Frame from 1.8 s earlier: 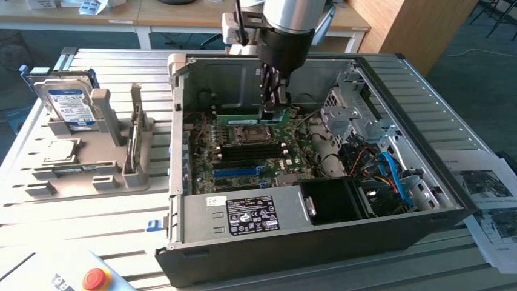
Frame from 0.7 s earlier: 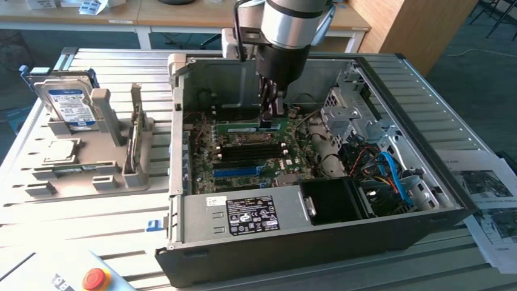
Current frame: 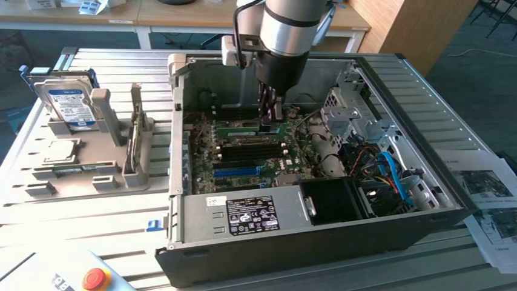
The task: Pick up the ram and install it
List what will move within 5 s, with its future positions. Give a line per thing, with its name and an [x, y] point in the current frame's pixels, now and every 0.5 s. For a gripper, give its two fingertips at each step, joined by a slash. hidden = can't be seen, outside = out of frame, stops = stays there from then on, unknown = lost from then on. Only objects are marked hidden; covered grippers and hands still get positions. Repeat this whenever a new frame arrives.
green RAM stick: [250, 132] [251, 133] [252, 134] [253, 134] [255, 135] [256, 135] [256, 137] [256, 138] stops

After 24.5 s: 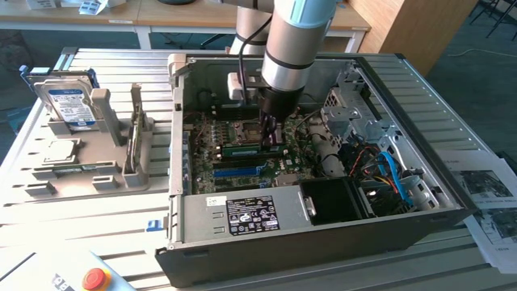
gripper: [263, 150]/[264, 150] [263, 150]/[263, 151] [263, 150]/[263, 151] [263, 150]/[263, 151] [263, 149]/[264, 152] [263, 148]/[264, 154] [263, 148]/[264, 153] [263, 145]/[264, 151] [264, 142]/[265, 147] [265, 138]/[266, 143] [266, 131]/[267, 137]

